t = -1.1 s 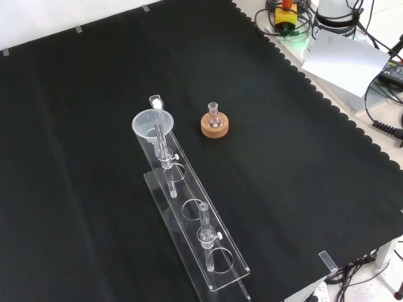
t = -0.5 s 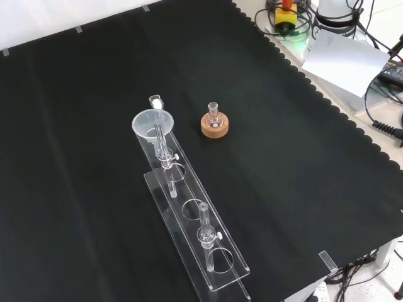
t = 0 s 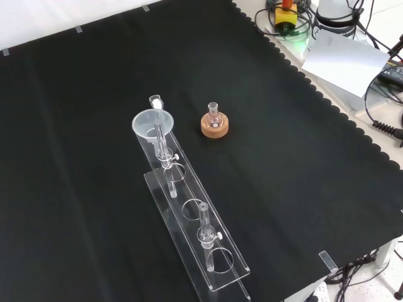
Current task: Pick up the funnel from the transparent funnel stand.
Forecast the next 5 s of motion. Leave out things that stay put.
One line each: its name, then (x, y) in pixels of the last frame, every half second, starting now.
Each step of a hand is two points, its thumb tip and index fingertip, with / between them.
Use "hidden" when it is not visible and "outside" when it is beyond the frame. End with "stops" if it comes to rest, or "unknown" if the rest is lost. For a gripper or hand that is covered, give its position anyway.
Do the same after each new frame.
white five-fingered robot hand: outside outside (195, 26)/(150, 21) (180, 65)/(130, 59) (189, 94)/(130, 91) (192, 108)/(127, 108) (191, 115)/(125, 119) (187, 117)/(121, 122) (183, 119)/(118, 126) (182, 124)/(116, 132) (182, 127)/(115, 137)

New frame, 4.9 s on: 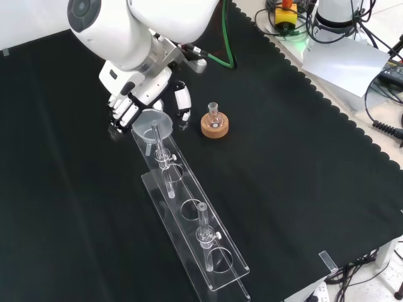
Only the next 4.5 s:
translucent plastic funnel: (152, 127) (152, 128) (150, 127) (150, 127) (151, 127) (152, 127) (153, 126) (165, 118) (167, 91) (171, 64)
glass tube with white stopcock: (163, 160) (163, 160) (163, 160) (163, 160) (163, 160) (163, 160) (166, 159) (174, 155) stops
white five-fingered robot hand: (182, 128)/(115, 137) (181, 124)/(115, 134) (181, 121)/(117, 131) (183, 119)/(118, 130) (183, 123)/(117, 133) (186, 132)/(123, 142) (181, 133)/(120, 142) (188, 129)/(139, 134) (188, 104)/(137, 104) (191, 77)/(139, 73)

